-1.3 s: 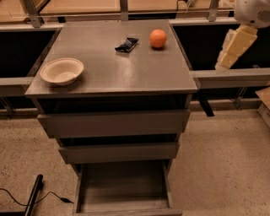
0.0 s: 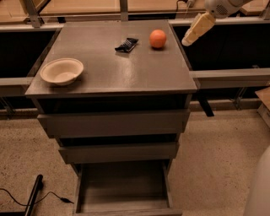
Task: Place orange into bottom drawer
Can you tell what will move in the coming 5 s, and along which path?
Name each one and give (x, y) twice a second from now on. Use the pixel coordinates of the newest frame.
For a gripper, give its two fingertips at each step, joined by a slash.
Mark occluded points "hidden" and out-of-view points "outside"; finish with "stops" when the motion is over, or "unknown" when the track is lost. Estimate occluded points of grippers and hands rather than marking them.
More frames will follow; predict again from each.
orange: (158, 39) (158, 39) (158, 39) (158, 39) (158, 39) (158, 39) (158, 39) (158, 39) (157, 39) (155, 33) (158, 24)
gripper: (184, 43)/(194, 0) (173, 43)/(186, 3) (162, 43)/(177, 6) (156, 45)/(170, 13) (149, 46)/(164, 19) (147, 47)/(161, 23) (144, 47)/(157, 25) (143, 45)/(157, 27) (146, 42)/(154, 32) (145, 35)/(153, 25) (147, 27)/(155, 16)

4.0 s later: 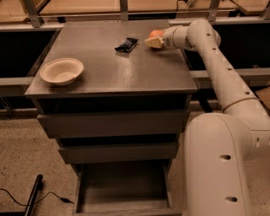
orange: (157, 39) (155, 33) (158, 24) (166, 23) (170, 30) (169, 39) (165, 73) (160, 109) (160, 133) (159, 156) (158, 168)
gripper: (146, 42)/(154, 32) (145, 35)/(153, 25) (147, 27)/(155, 16) (154, 27)/(163, 13) (158, 35)/(167, 18) (157, 43)/(167, 26) (154, 81)/(163, 60) (151, 119)/(156, 97) (153, 143)/(155, 121) (154, 167)/(153, 145) (154, 179)/(152, 158)

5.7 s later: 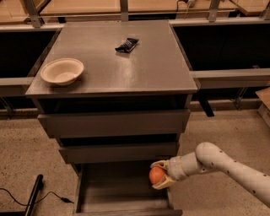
orange: (157, 175) (151, 179) (145, 182) (139, 185) (134, 190) (132, 192) (131, 194) (130, 194) (130, 194) (133, 201) (135, 202)
gripper: (154, 186)/(151, 166) (147, 189)/(146, 169) (141, 191)/(141, 173) (135, 194)/(135, 176) (130, 199)/(130, 181) (128, 201)/(129, 183) (127, 202)/(128, 184) (127, 203)/(127, 184) (126, 203)/(127, 185) (128, 210)/(128, 179) (129, 214)/(128, 175)

